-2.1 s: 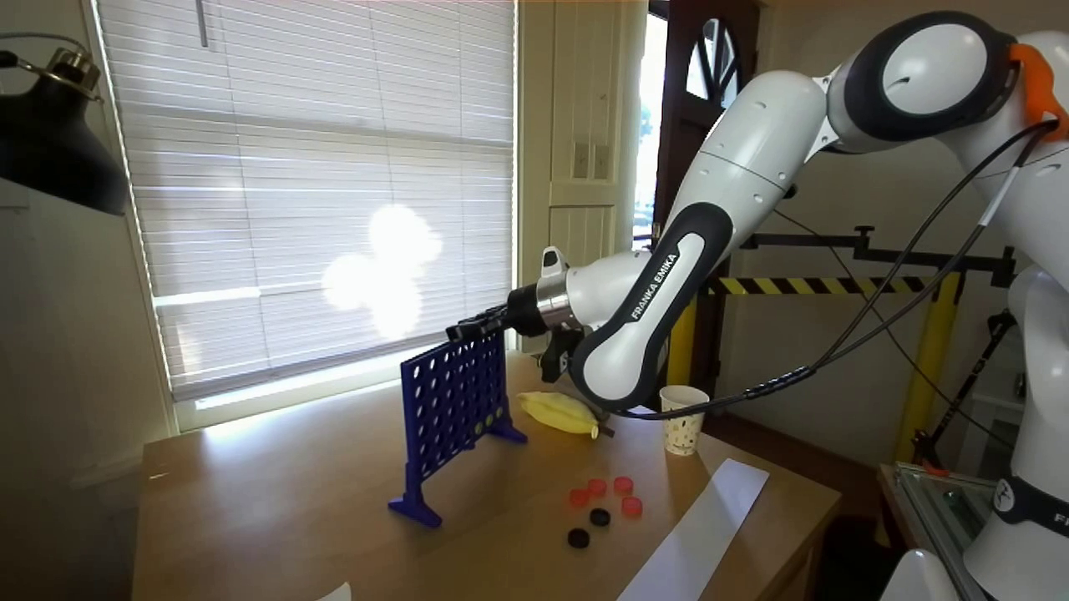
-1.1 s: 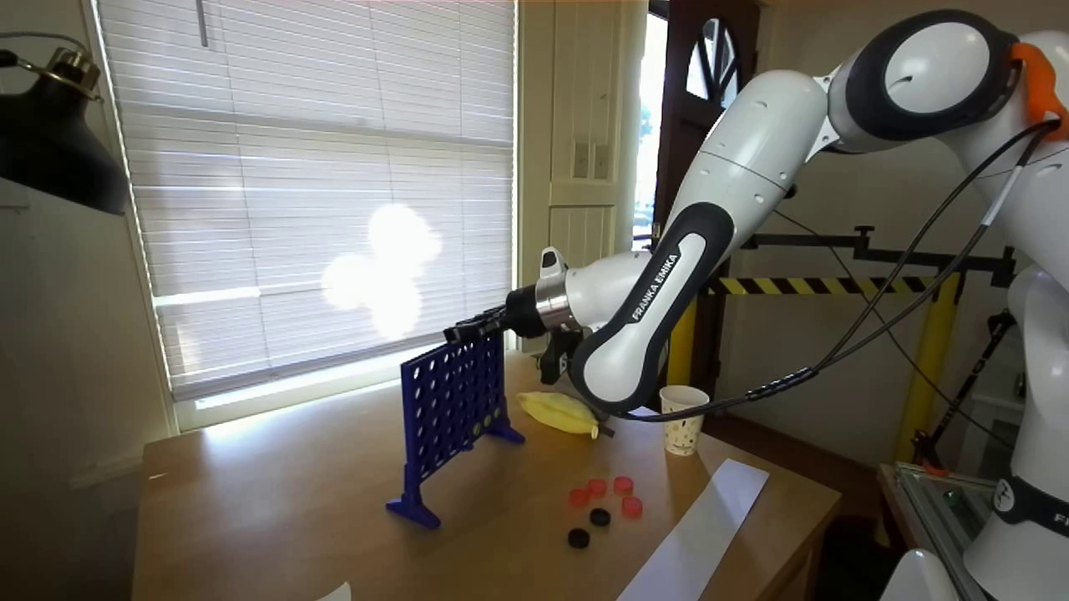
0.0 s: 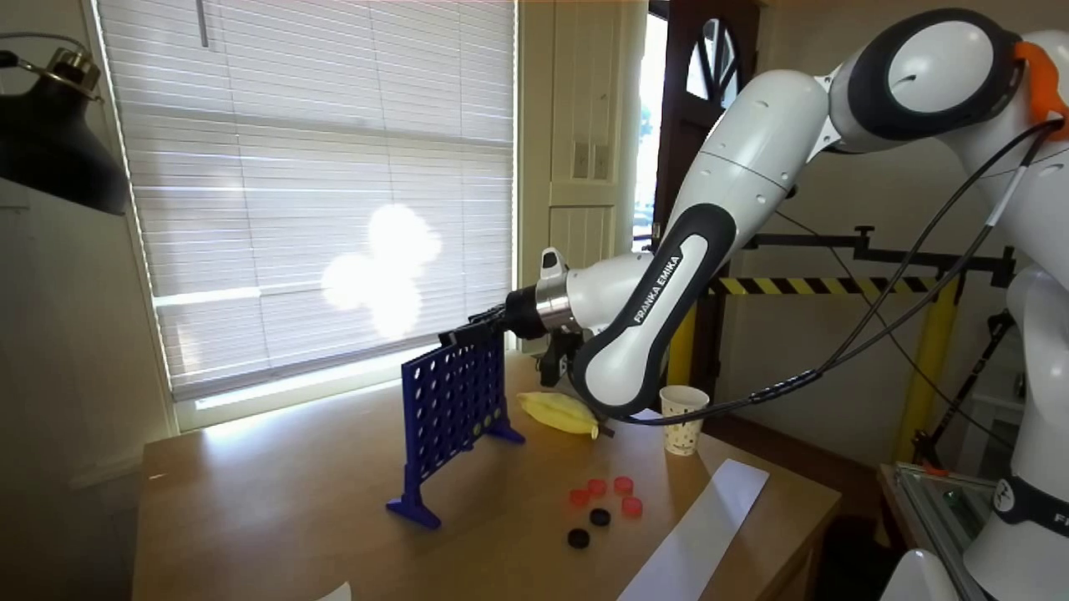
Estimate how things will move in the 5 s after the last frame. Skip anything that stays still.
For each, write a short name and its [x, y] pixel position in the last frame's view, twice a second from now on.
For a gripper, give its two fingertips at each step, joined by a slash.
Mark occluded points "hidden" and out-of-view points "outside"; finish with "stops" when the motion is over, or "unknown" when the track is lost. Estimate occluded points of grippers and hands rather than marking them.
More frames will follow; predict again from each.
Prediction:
gripper: [469, 323]/[442, 339] [466, 306]/[439, 319] [484, 313]/[456, 320] [514, 351]/[487, 353] [571, 391]/[538, 391] [595, 408]/[560, 405] [594, 410]/[560, 407] [614, 397]/[580, 403] [617, 355]/[588, 363] [620, 336]/[593, 342] [613, 313]/[584, 316]

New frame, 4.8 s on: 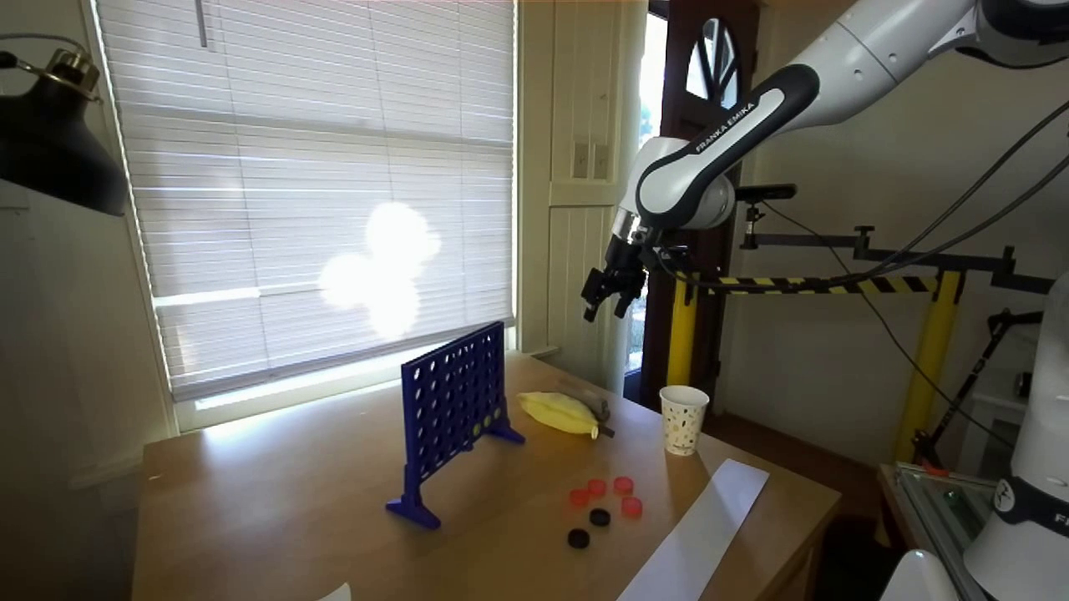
gripper: [618, 316]/[590, 320] [611, 315]/[582, 318] [611, 313]/[582, 316] [598, 311]/[569, 313] [579, 317]/[550, 320] [563, 325]/[534, 328] [546, 336]/[518, 340] [535, 344]/[508, 347] [529, 355]/[502, 357] [531, 362]/[503, 363] [532, 364]/[505, 366]

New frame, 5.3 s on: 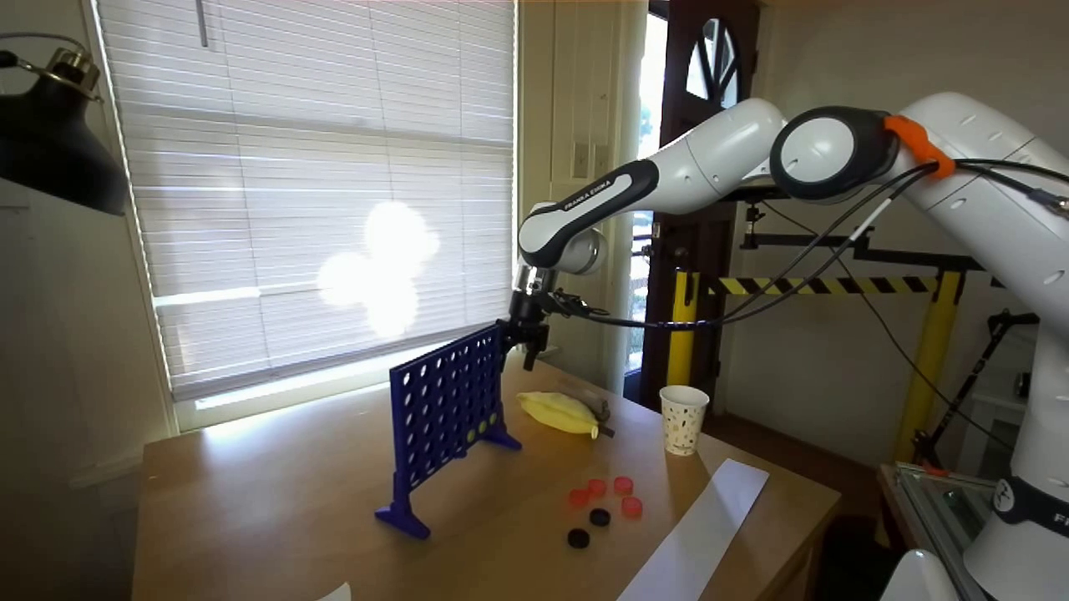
gripper: [529, 369]/[502, 371] [524, 374]/[497, 377] [515, 377]/[490, 381] [503, 383]/[480, 390] [502, 383]/[479, 390] [493, 389]/[473, 396] [490, 395]/[471, 402] [484, 398]/[468, 406] [480, 403]/[465, 412] [474, 406]/[459, 416] [468, 413]/[457, 420]

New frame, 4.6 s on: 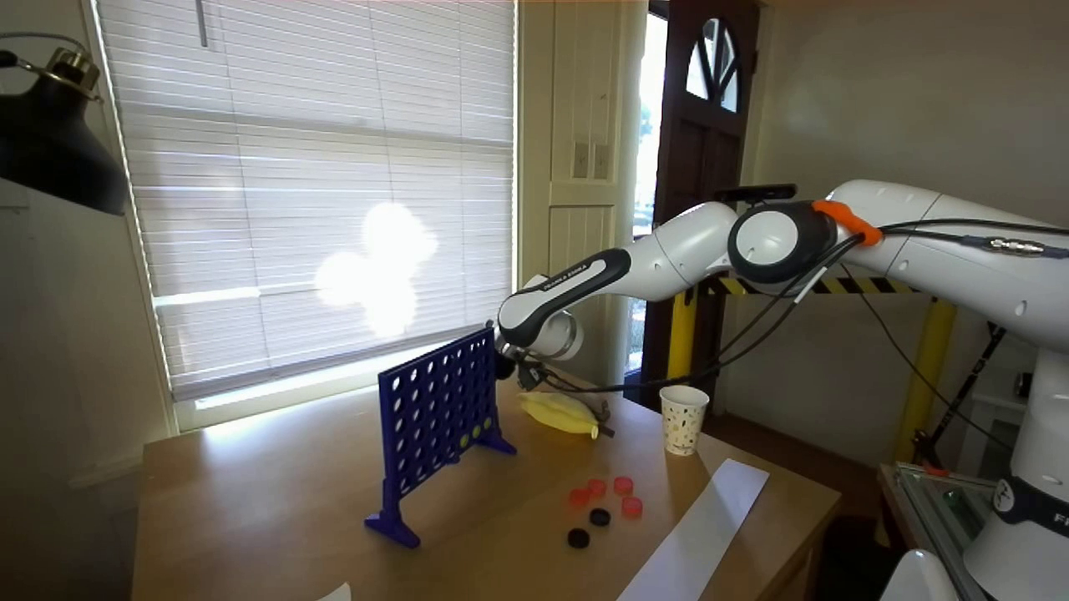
yellow game disc: hidden hidden hidden hidden hidden hidden hidden hidden hidden [514, 417] [539, 414]
gripper: [472, 406]/[458, 417] [466, 413]/[458, 420] [465, 412]/[458, 417] [470, 406]/[456, 419] [469, 410]/[458, 423] [465, 412]/[461, 418] [470, 411]/[466, 416] [485, 407]/[481, 413] [497, 412]/[494, 418] [510, 411]/[507, 417] [537, 408]/[533, 414]

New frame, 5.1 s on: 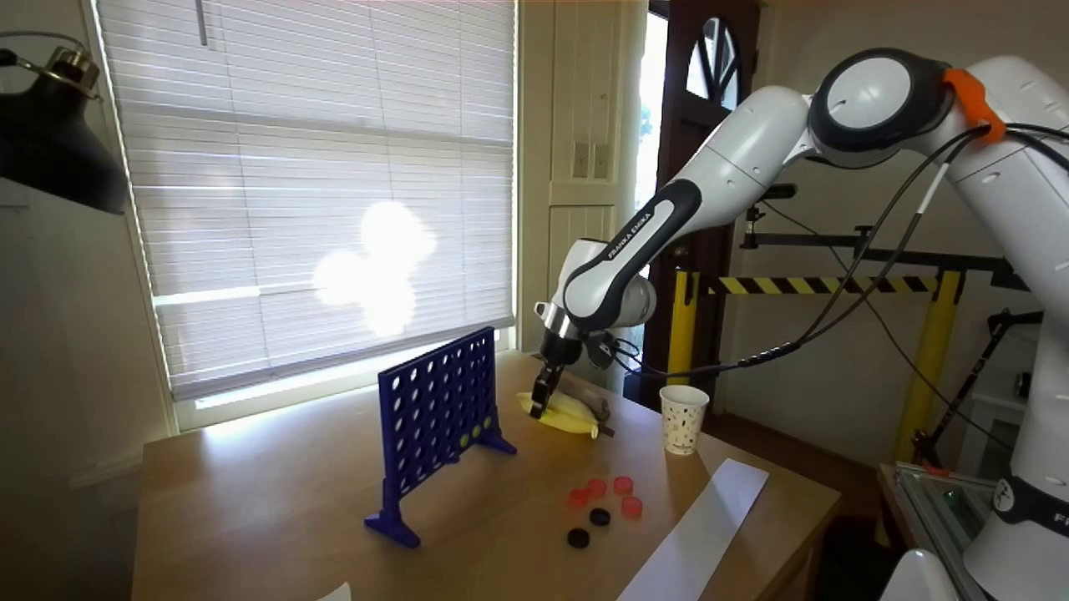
yellow game disc: [543, 416] [545, 432] [531, 450] [522, 480] stops
gripper: [541, 410]/[537, 416] [544, 425]/[539, 431] [529, 443]/[524, 450] [517, 472]/[510, 479] [515, 474]/[507, 481] [516, 470]/[500, 485] [520, 461]/[497, 482] [520, 467]/[500, 486] stops

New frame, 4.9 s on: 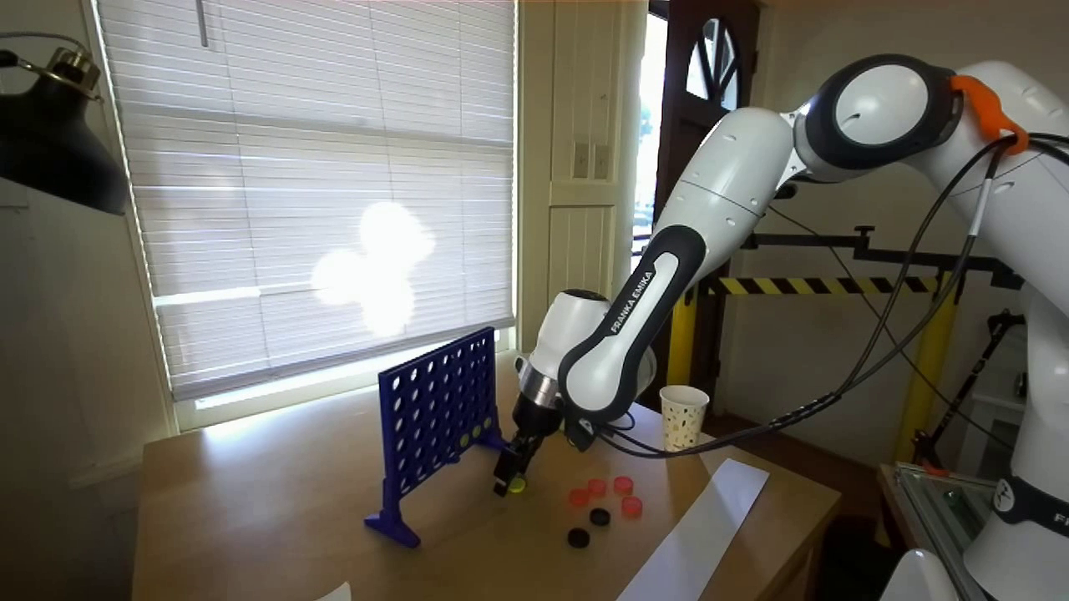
yellow game disc: [516, 484] [518, 483] [508, 479] [497, 472] [490, 431] [493, 423] [491, 403] [492, 384] [491, 369] stops
gripper: [520, 470]/[501, 491] [517, 474]/[509, 484] [514, 475]/[506, 485] [496, 463]/[488, 471] [490, 420]/[482, 425] [492, 416]/[484, 421] [492, 396]/[485, 400] [492, 376]/[486, 379] [490, 358]/[483, 362] stops

